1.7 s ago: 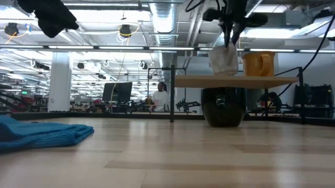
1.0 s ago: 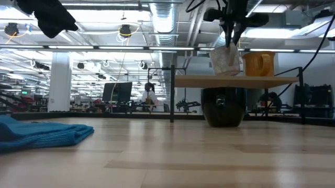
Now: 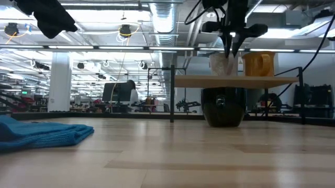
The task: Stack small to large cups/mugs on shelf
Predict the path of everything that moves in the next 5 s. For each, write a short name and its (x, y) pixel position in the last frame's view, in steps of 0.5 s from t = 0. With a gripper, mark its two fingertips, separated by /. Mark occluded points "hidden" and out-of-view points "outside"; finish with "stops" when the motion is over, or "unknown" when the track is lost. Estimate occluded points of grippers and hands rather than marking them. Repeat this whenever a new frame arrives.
robot's right gripper: (227, 58)/(231, 58) (227, 57)/(232, 58) (227, 57)/(232, 58) (227, 57)/(232, 58) (225, 54)/(234, 55) (224, 48)/(234, 50) (218, 24)/(227, 27) outside outside outside/(210, 4) (191, 19)/(204, 23)

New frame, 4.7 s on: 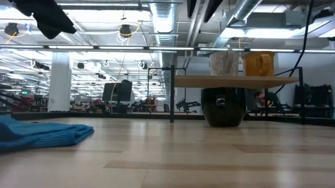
robot's left gripper: (75, 32)/(73, 27) (72, 32)/(69, 27) (68, 31)/(64, 26) (68, 31)/(64, 26) (68, 31)/(64, 26) (68, 32)/(64, 26) (66, 34)/(62, 29) (65, 36)/(61, 31) stops
robot's right gripper: (190, 15)/(206, 20) (190, 19)/(201, 22) (227, 31)/(233, 32) (222, 28)/(229, 30) (218, 36)/(226, 38) (204, 48)/(226, 53) (209, 77)/(233, 77) (212, 89)/(235, 87) (211, 104)/(235, 103) (208, 106)/(231, 106) (207, 106)/(230, 106)

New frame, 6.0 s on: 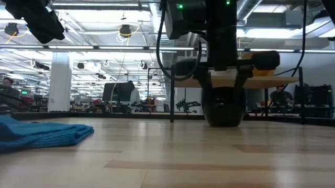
robot's right gripper: (212, 103)/(234, 104) (214, 103)/(236, 103) (211, 104)/(234, 104) (207, 104)/(229, 105) (210, 107)/(233, 107) (218, 119)/(232, 118) (222, 116)/(233, 115) (221, 116)/(234, 115) (218, 116)/(235, 115) (216, 111)/(229, 110) (219, 111)/(226, 110)

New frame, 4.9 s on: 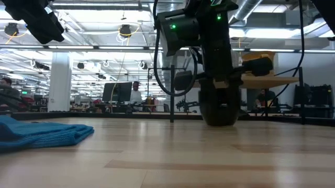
glossy black mug: (220, 107) (208, 106) (201, 106) (188, 102) (170, 82) (171, 50) (177, 31) (187, 35) (188, 42) (189, 47) (190, 52)
robot's left gripper: (63, 40)/(59, 35) (63, 40)/(59, 35) (63, 40)/(59, 35) (62, 41)/(59, 36) (54, 49)/(50, 45) (49, 55)/(42, 53) (52, 54)/(46, 51) stops
robot's right gripper: (219, 111)/(227, 109) (211, 110)/(219, 109) (210, 108)/(217, 107) (194, 107)/(201, 107) (171, 77)/(179, 79) (156, 29)/(162, 32) (179, 24)/(184, 26) (187, 34)/(191, 35) (191, 38)/(195, 39) (190, 46)/(195, 47) (190, 46)/(195, 47)

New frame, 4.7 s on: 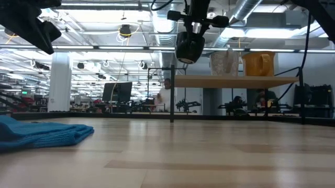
glossy black mug: (189, 48) (190, 55) (191, 60) (192, 60) (192, 60) (192, 61) (191, 63) stops
robot's right gripper: (190, 46)/(195, 47) (191, 53)/(196, 53) (191, 57)/(195, 57) (192, 58)/(197, 58) (193, 58)/(198, 58) (193, 58)/(197, 58) (193, 60)/(197, 60) (191, 65)/(196, 65) (188, 66)/(198, 66) stops

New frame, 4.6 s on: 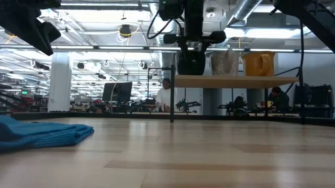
robot's right gripper: (188, 66)/(199, 66) (188, 66)/(200, 66) (185, 60)/(196, 60) (185, 60)/(194, 60) (185, 60)/(195, 60) (185, 59)/(193, 60) (186, 60)/(194, 61) (186, 60)/(194, 61) (186, 59)/(193, 60) stops

